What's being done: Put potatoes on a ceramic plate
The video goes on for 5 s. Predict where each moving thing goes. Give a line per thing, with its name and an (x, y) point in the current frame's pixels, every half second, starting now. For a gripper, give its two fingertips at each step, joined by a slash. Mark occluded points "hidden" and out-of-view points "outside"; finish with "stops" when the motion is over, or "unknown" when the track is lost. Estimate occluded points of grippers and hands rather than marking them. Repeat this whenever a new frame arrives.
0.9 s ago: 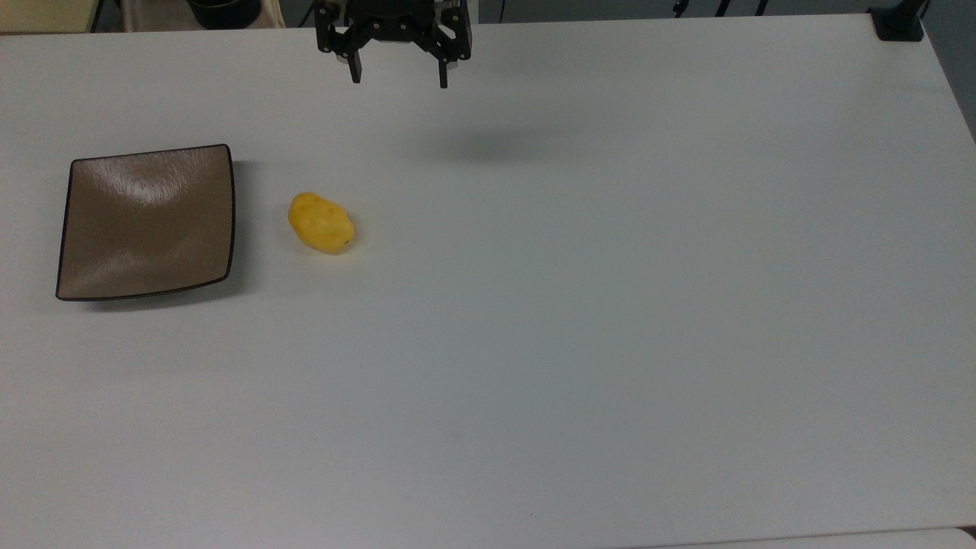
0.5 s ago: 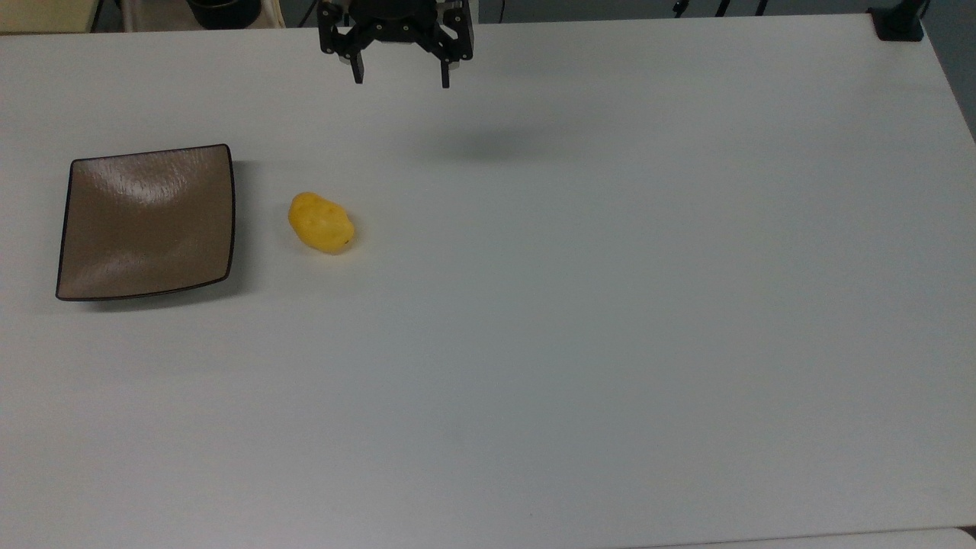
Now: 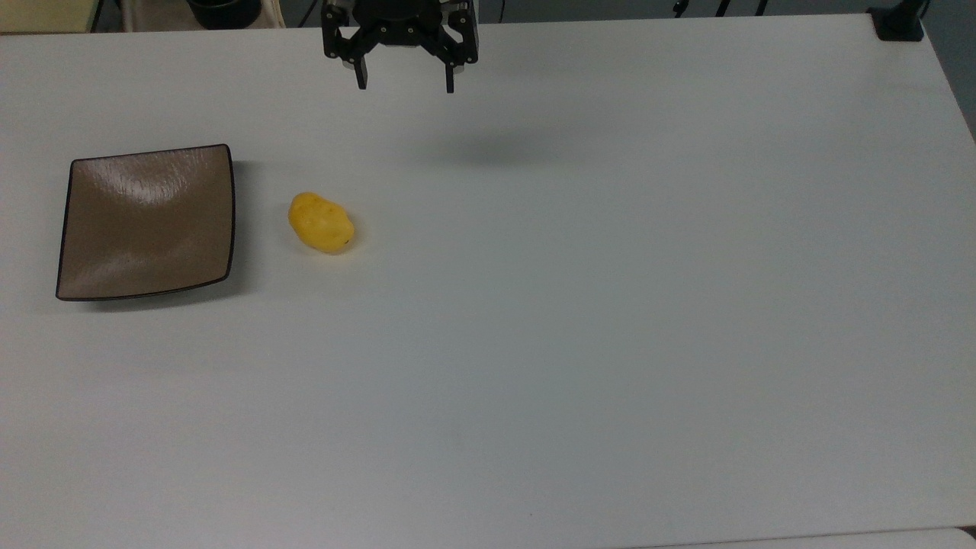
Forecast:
yellow potato: (322, 223) (322, 223) (322, 223) (322, 223) (322, 223) (322, 223) (318, 223) (307, 215) (260, 199) (189, 200) (154, 216)
gripper: (367, 84)/(447, 88) (347, 117)/(427, 123) (325, 167)/(402, 159) (308, 200)/(372, 174) (297, 231)/(353, 199) (294, 248)/(343, 213) (296, 245)/(330, 219) (284, 238)/(320, 213) (230, 213)/(275, 194) (153, 211)/(204, 198) (122, 210)/(195, 195)

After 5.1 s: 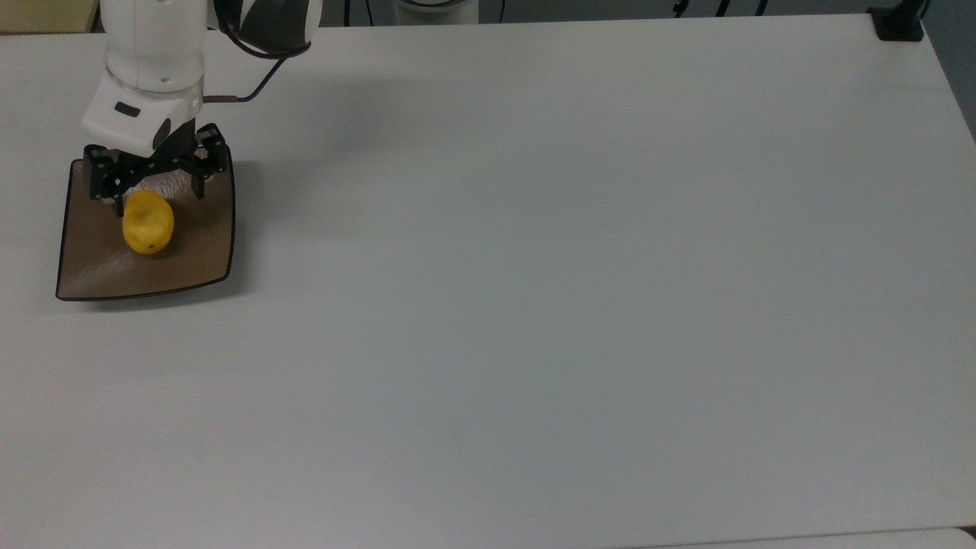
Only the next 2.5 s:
yellow potato: (148, 221) (175, 226) (171, 228) stops
gripper: (120, 209)/(194, 194) (145, 155)/(224, 146) (267, 97)/(342, 90) (350, 73)/(427, 70) (331, 63)/(412, 68) (312, 81)/(394, 87)

